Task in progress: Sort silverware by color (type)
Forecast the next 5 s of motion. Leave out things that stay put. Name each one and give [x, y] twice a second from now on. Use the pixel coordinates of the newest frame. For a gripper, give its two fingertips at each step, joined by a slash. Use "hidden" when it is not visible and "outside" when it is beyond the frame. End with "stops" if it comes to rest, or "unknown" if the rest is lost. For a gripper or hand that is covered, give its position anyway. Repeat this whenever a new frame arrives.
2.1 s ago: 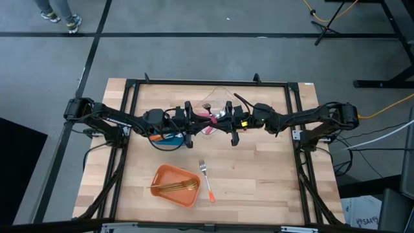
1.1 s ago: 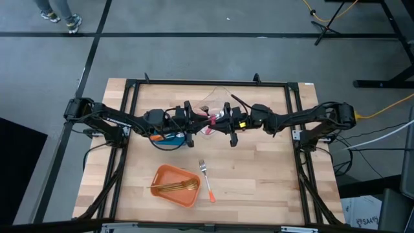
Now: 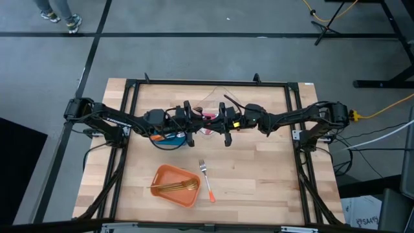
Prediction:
pink-handled fork: [204, 116] [205, 116] [210, 106] [211, 99] [211, 107] [209, 109] [207, 110] [207, 111] stops
robot's left gripper: [211, 118]/[211, 119] [211, 118]/[211, 119] [214, 106]/[215, 107] [216, 102]/[216, 103] [215, 114]/[216, 115] [210, 116]/[211, 117] [209, 113]/[209, 114] stops
robot's right gripper: [203, 125]/[203, 125] [205, 131]/[204, 125] [228, 125]/[227, 119] [234, 123]/[234, 118] [232, 126]/[232, 121] stops

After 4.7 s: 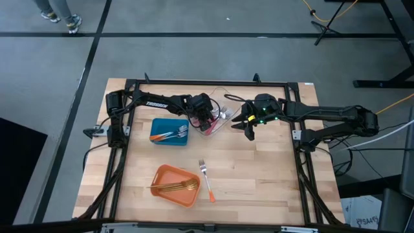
robot's left gripper: [208, 114]/[209, 117] [209, 110]/[210, 114] [205, 108]/[207, 113] [195, 121]/[196, 125] [194, 129]/[195, 134] stops
robot's right gripper: [232, 126]/[232, 122] [232, 127]/[232, 122] [229, 134]/[228, 129] [222, 165]/[219, 159] [214, 181]/[210, 177] [209, 182]/[205, 178] [208, 181]/[203, 177] [209, 180]/[204, 176] [211, 177]/[207, 173] [211, 173]/[209, 168] [212, 174]/[209, 169]

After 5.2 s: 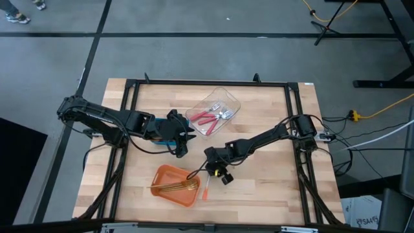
orange-and-white-handled fork: [209, 179] [207, 176] [206, 176] [206, 176] [206, 176] [206, 176] [206, 175] [206, 173] [207, 167] [200, 156] [183, 146]
orange tray with gold forks: [175, 185] [169, 182] [166, 180] stops
robot's left gripper: [194, 130]/[196, 135] [194, 130]/[196, 135] [194, 130]/[195, 135] [187, 125]/[188, 130] [182, 122]/[184, 127] [182, 122]/[184, 127] [178, 119]/[179, 124] [158, 107]/[159, 112] [153, 114]/[155, 118] [153, 119]/[155, 122] [154, 118]/[156, 122]
robot's right gripper: [213, 173]/[210, 169] [212, 171]/[211, 171] [212, 171]/[212, 171] [211, 172]/[210, 170] [210, 174]/[208, 171] [209, 174]/[208, 172] [209, 173]/[209, 173] [210, 172]/[210, 172] [210, 164]/[210, 164] [204, 152]/[204, 152] [188, 130]/[188, 130]

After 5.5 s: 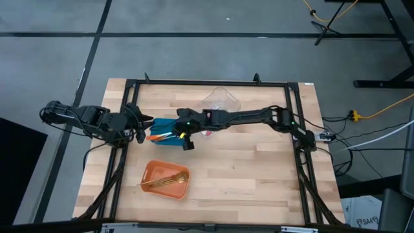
robot's left gripper: [154, 118]/[156, 122] [154, 118]/[156, 122] [154, 118]/[156, 122] [154, 118]/[156, 122] [154, 118]/[156, 122] [154, 118]/[156, 122] [154, 118]/[156, 122] [154, 118]/[156, 122] [158, 113]/[160, 117] [160, 109]/[161, 114] [153, 107]/[154, 112]
robot's right gripper: [173, 132]/[173, 132] [172, 131]/[172, 131] [175, 131]/[175, 131] [175, 131]/[175, 131] [175, 131]/[175, 131] [175, 133]/[174, 129] [175, 133]/[174, 129] [179, 125]/[179, 125] [199, 112]/[199, 112] [236, 104]/[236, 104] [267, 105]/[267, 105]

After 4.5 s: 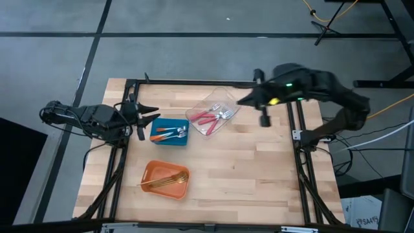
robot's left gripper: [160, 109]/[161, 114] [153, 107]/[154, 112] [152, 107]/[153, 112] [162, 114]/[164, 118] [164, 115]/[166, 120] [163, 111]/[165, 115] [159, 110]/[161, 115] [158, 113]/[159, 117] [160, 116]/[161, 120] [161, 116]/[163, 120] [164, 120]/[165, 125]
robot's right gripper: [236, 104]/[236, 104] [267, 105]/[267, 105] [261, 118]/[261, 118] [254, 128]/[254, 128] [252, 135]/[252, 135] [254, 136]/[254, 136] [256, 136]/[256, 136] [261, 135]/[261, 135] [261, 134]/[261, 134] [260, 136]/[260, 136] [258, 137]/[258, 137]

